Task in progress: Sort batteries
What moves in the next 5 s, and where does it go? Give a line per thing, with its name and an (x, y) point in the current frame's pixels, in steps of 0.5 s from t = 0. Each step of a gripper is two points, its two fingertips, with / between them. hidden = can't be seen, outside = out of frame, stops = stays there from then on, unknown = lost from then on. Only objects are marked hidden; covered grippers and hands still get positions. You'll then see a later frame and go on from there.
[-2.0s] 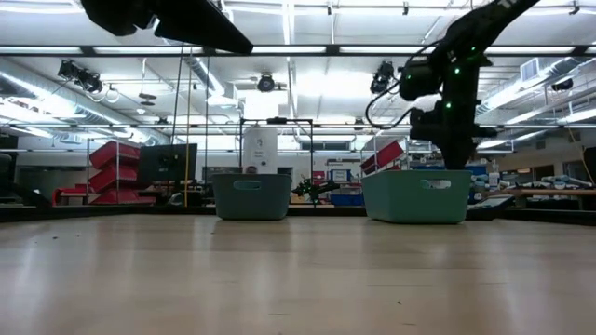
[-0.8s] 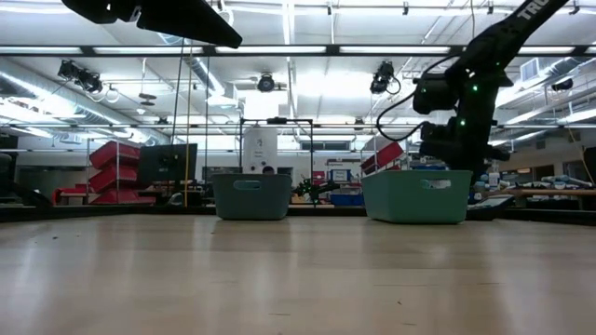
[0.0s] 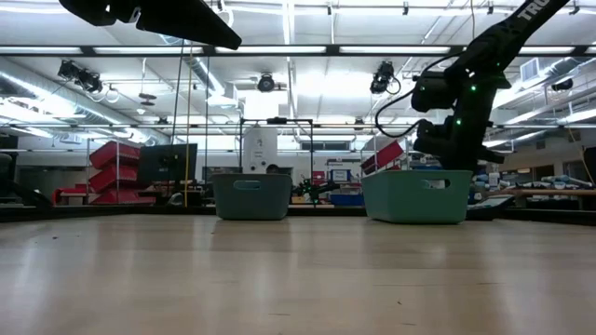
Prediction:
green plastic basket: (416, 196) (416, 196) (410, 196) (404, 196) (401, 196) (401, 196) (401, 196) (397, 196) (388, 196) (381, 196) (381, 196)
robot's right gripper: (448, 197)/(448, 197) (445, 196)/(445, 196) (439, 195)/(439, 195) (430, 192)/(430, 192) (436, 187)/(436, 187) (446, 127)/(446, 127) (473, 153)/(473, 153) (459, 174)/(459, 174) (443, 173)/(443, 173) (437, 172)/(437, 172) (450, 166)/(450, 166)

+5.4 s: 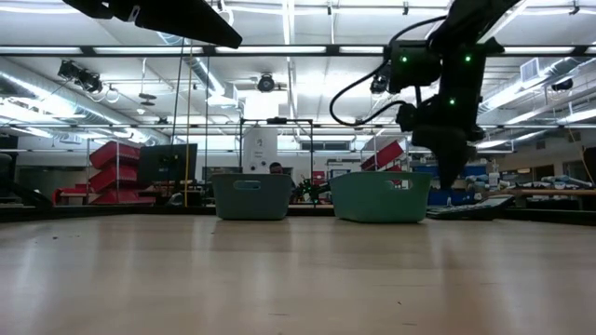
green plastic basket: (381, 196) (371, 197) (356, 197) (352, 197) stops
robot's left gripper: (239, 42)/(239, 42) (239, 42)/(239, 42) (239, 42)/(239, 42) (246, 27)/(246, 27) (277, 9)/(277, 9) (289, 25)/(289, 25) (291, 27)/(291, 27) stops
robot's right gripper: (445, 188)/(445, 188) (427, 186)/(427, 186) (406, 181)/(406, 181) (414, 184)/(414, 184) (412, 184)/(412, 184) (406, 181)/(406, 181) (412, 183)/(412, 183) (401, 181)/(401, 181) (392, 178)/(392, 178) (399, 178)/(399, 178) (388, 202)/(388, 202)

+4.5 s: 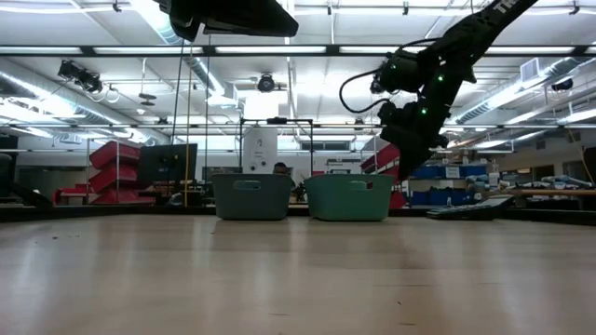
green plastic basket: (349, 197) (348, 197) (338, 197) (333, 197) stops
robot's left gripper: (294, 29)/(294, 29) (294, 29)/(294, 29) (294, 28)/(294, 28) (294, 28)/(294, 28) (301, 18)/(301, 18) (331, 35)/(332, 35) (329, 30)/(329, 30) (320, 34)/(320, 34) stops
robot's right gripper: (399, 178)/(399, 178) (388, 202)/(388, 202) (376, 197)/(376, 197) (370, 192)/(370, 192) (381, 191)/(381, 191) (368, 183)/(368, 183) (374, 194)/(374, 194) (374, 195)/(374, 195) (369, 191)/(369, 191) (368, 204)/(368, 204) (358, 196)/(358, 196)

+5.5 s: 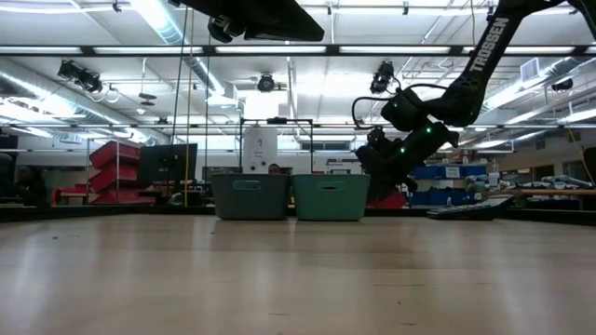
robot's left gripper: (320, 35)/(320, 35) (320, 37)/(320, 37) (353, 0)/(353, 0) outside outside (203, 2)/(203, 2) (184, 37)/(184, 37) (172, 53)/(172, 53) (179, 73)/(179, 73) (141, 19)/(141, 19) (137, 68)/(137, 68)
robot's right gripper: (357, 196)/(357, 196) (363, 191)/(363, 191) (361, 108)/(361, 108) outside outside outside outside (488, 37)/(488, 37) (477, 72)/(477, 72) (475, 74)/(475, 74) (478, 81)/(478, 81)

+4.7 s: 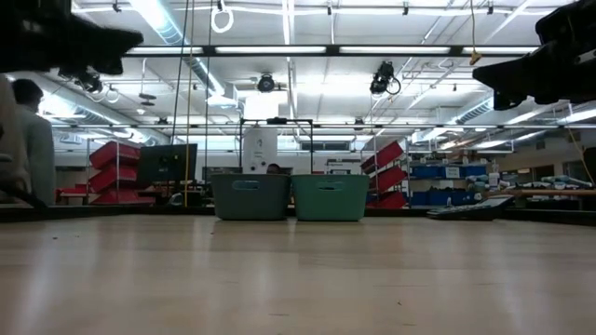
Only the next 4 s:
robot's left gripper: (141, 38)/(141, 38) (145, 68)/(145, 68) stops

